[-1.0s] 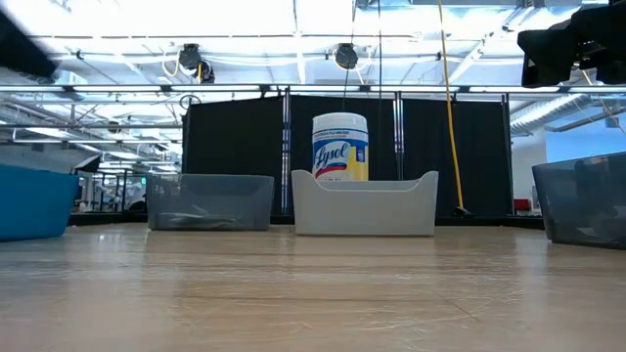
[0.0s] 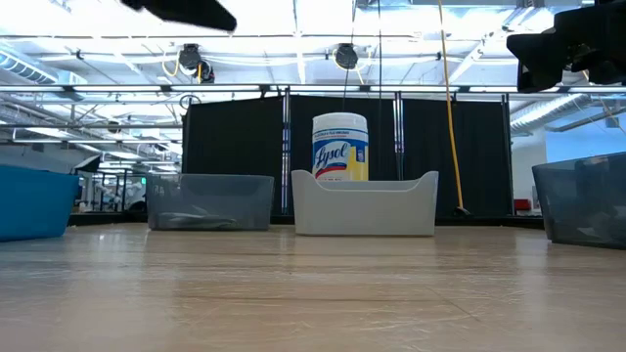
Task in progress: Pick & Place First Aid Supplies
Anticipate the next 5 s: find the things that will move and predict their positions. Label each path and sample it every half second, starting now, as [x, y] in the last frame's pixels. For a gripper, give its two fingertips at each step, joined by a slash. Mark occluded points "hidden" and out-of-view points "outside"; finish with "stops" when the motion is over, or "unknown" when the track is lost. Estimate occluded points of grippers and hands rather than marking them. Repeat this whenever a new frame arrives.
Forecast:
robot's left gripper: [236, 22]/[236, 18] [204, 61]/[203, 55] [179, 41]/[176, 34] [190, 70]/[186, 64] [174, 65]/[170, 60] [161, 72]/[156, 67] [157, 81]/[150, 75] [155, 84]/[146, 77] [155, 77]/[147, 70] stops
robot's right gripper: [550, 30]/[507, 51] [550, 18]/[507, 38] [507, 37]/[480, 50] [466, 54]/[453, 64] [504, 29]/[487, 41] [509, 42]/[491, 54] [530, 43]/[501, 56] [527, 69]/[498, 79] stops

